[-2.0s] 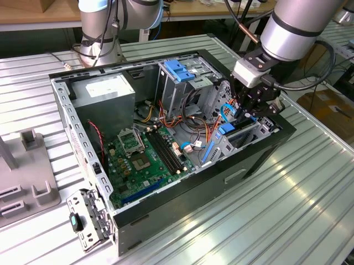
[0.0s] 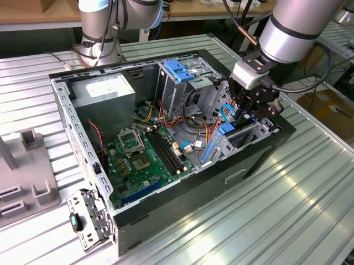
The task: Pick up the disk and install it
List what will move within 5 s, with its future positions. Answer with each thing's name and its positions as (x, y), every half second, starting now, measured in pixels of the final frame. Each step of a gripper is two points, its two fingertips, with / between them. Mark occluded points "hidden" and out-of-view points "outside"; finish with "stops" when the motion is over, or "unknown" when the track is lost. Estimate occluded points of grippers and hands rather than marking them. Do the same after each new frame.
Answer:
gripper: (239, 117)/(241, 119) (239, 117)/(240, 119) (238, 118)/(240, 120) (238, 118)/(240, 120) (238, 118)/(240, 120) (236, 116)/(242, 122) (237, 115)/(243, 121) (239, 111)/(245, 117) (240, 110)/(246, 115) (242, 109)/(248, 114) (245, 107)/(252, 113)

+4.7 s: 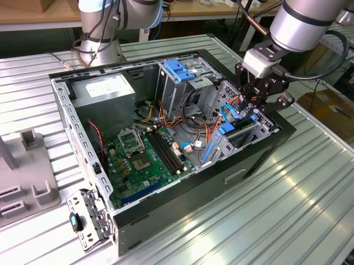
gripper: (244, 108)/(250, 114) (247, 107)/(253, 112) (247, 106)/(254, 112) (248, 106)/(254, 111) (248, 105)/(255, 111) (249, 105)/(256, 111) stops

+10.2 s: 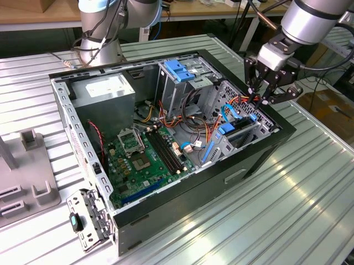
gripper: (252, 100)/(258, 105) (252, 99)/(259, 104) (253, 98)/(260, 103) (254, 97)/(261, 102) (254, 97)/(261, 102) (255, 96)/(262, 101) (255, 96)/(262, 101) stops

